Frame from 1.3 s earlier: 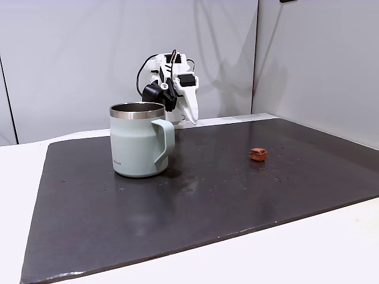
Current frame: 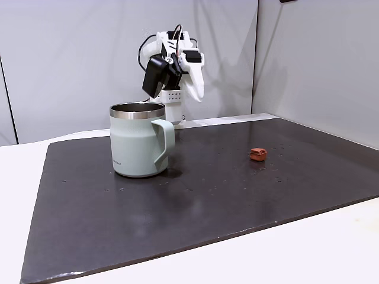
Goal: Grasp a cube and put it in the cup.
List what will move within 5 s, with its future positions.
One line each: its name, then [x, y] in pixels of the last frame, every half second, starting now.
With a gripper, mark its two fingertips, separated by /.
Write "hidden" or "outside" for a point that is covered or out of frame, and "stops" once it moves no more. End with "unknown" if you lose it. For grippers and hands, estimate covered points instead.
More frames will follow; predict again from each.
small red-brown cube: [258, 154] [258, 154] [258, 154] [258, 154] [258, 154] [258, 154] [258, 154] [255, 154] [252, 153] [253, 106] [235, 71]
gripper: [200, 102]/[200, 102] [224, 87]/[224, 87] [244, 103]/[244, 103] [251, 123]/[251, 123] [251, 132]/[259, 132] [250, 138]/[270, 142] [250, 153]/[269, 159] [249, 156]/[263, 161] [248, 156]/[254, 158] [252, 113]/[257, 112] [231, 75]/[234, 71]

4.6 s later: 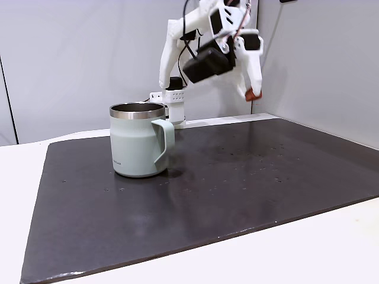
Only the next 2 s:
small red-brown cube: [253, 95] [230, 66] [178, 76] [136, 88] [137, 105]
gripper: [248, 100]/[253, 98] [223, 74]/[226, 70] [140, 70]/[138, 66] [131, 92]/[130, 90] [131, 94]/[126, 91]

